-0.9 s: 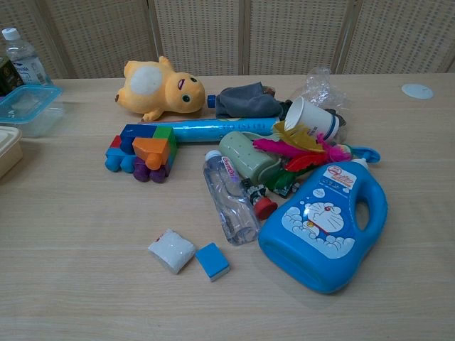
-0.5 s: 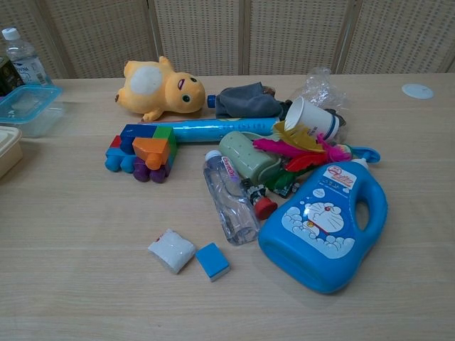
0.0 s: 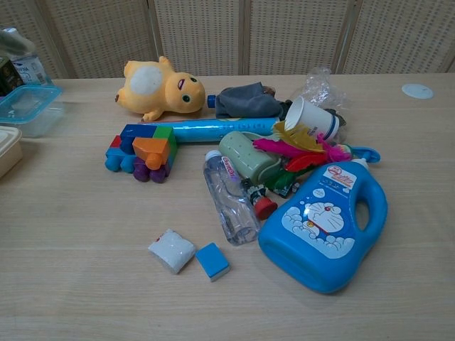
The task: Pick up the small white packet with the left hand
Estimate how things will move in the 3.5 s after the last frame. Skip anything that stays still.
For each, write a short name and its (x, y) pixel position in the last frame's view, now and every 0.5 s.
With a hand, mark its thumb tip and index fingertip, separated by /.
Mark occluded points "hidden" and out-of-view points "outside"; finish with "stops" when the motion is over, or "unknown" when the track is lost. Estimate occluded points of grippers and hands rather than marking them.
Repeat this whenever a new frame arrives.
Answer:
small white packet: (171, 251) (171, 251) (171, 251) (171, 251) (171, 251) (164, 247) (144, 182) (95, 37)
left robot hand: outside (73, 197)/(142, 129) (127, 239)/(186, 190) (138, 256)/(188, 215) (153, 270)/(199, 238) (158, 262)/(181, 236) (141, 198)/(158, 168) (92, 56)/(104, 11)

